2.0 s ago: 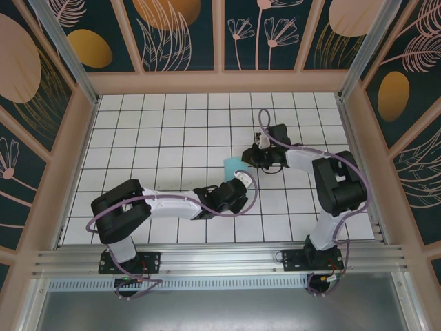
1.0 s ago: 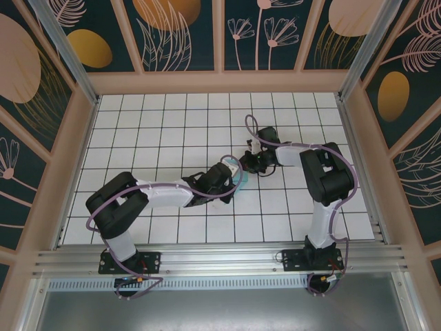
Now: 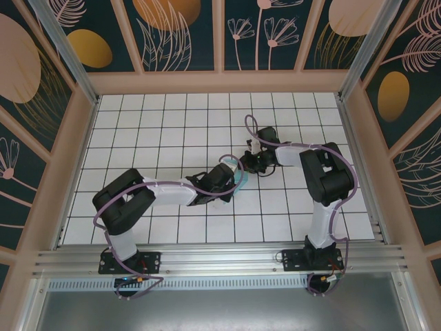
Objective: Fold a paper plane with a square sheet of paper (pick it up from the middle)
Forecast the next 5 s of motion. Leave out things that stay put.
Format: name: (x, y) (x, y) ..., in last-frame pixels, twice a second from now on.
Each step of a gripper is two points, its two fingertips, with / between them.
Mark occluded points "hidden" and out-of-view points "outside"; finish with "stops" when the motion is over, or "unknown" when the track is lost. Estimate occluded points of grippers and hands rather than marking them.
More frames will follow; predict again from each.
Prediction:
robot's right gripper: (238, 168)/(240, 169) (238, 168)/(240, 169) (238, 168)/(240, 169) (238, 168)/(240, 169) (238, 168)/(240, 169) (244, 159)/(245, 160) (238, 181)/(238, 181) (237, 184)/(238, 184) (240, 178)/(241, 178) (238, 178)/(239, 179) (242, 175)/(243, 175)

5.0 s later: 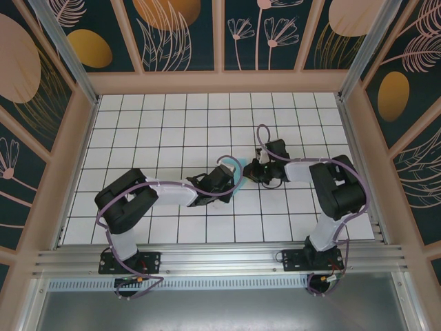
robot's left gripper: (227, 188)/(228, 188) (227, 188)/(228, 188) (227, 188)/(228, 188) (227, 188)/(228, 188) (227, 188)/(228, 188) (227, 188)/(228, 188) (227, 188)/(228, 188) (221, 181)/(224, 182) (227, 174)/(228, 175) (226, 184)/(226, 184) (226, 183)/(227, 183)
robot's right gripper: (242, 174)/(243, 175) (245, 175)/(246, 175) (237, 185)/(238, 186) (237, 187)/(237, 187) (235, 189)/(235, 190) (234, 190)/(235, 190) (233, 193)/(233, 193) (233, 193)/(233, 193) (233, 193)/(233, 193) (233, 193)/(233, 193) (231, 189)/(232, 190)

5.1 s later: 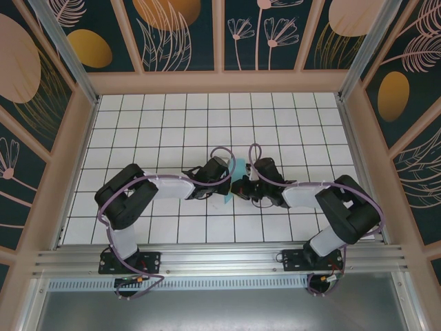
robot's right gripper: (230, 190)/(231, 190) (228, 195)/(229, 195) (228, 194)/(229, 195) (227, 199)/(228, 199) (225, 201)/(225, 201) (224, 200)/(224, 200) (232, 185)/(233, 185) (238, 185)/(239, 185) (241, 180)/(241, 181) (242, 177)/(243, 177) (243, 176)/(244, 176)

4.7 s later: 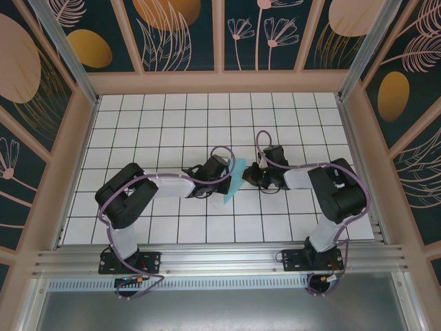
robot's left gripper: (227, 183)/(227, 183) (227, 183)/(227, 183) (228, 177)/(229, 177) (227, 177)/(228, 177) (224, 178)/(226, 179) (215, 185)/(222, 187) (216, 190)/(224, 193) (217, 188)/(223, 190) (215, 186)/(222, 189) (215, 186)/(222, 189) (206, 182)/(218, 186)
robot's right gripper: (243, 177)/(243, 177) (245, 171)/(247, 173) (243, 175)/(247, 177) (238, 176)/(242, 179) (237, 180)/(238, 181) (231, 178)/(231, 178) stops

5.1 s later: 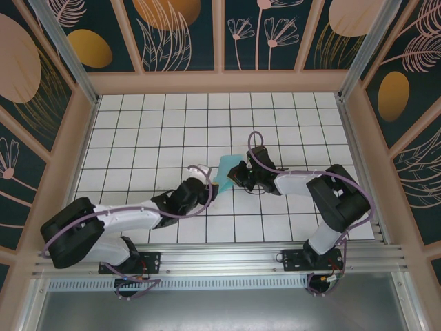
light blue folded paper: (228, 173) (229, 172) (229, 172) (228, 173) (228, 173) (232, 174) (237, 176) (240, 177) stops
robot's left gripper: (203, 180)/(215, 184) (213, 179)/(223, 185) (212, 184)/(221, 190) (212, 185)/(219, 189) (214, 186)/(217, 188) (216, 187)/(217, 187) (222, 188)/(222, 188) (225, 193)/(226, 193) (227, 194)/(227, 194) stops
robot's right gripper: (229, 176)/(229, 176) (227, 174)/(228, 175) (227, 174)/(228, 175) (228, 174)/(229, 175) (228, 175)/(229, 175) (227, 173)/(231, 176) (229, 165)/(237, 170) (233, 169)/(241, 173) (240, 182)/(247, 186) (242, 181)/(249, 186) (237, 181)/(241, 184)

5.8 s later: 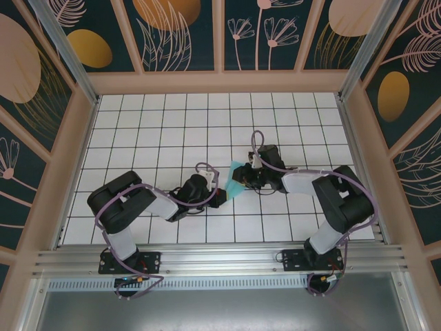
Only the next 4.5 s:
robot's left gripper: (227, 195)/(227, 195) (226, 195)/(227, 195) (227, 194)/(227, 194) (226, 194)/(227, 194) (226, 195)/(226, 195) (226, 197)/(227, 197) (222, 196)/(225, 196) (231, 187)/(232, 187) (231, 192)/(231, 192) (229, 197)/(229, 197)

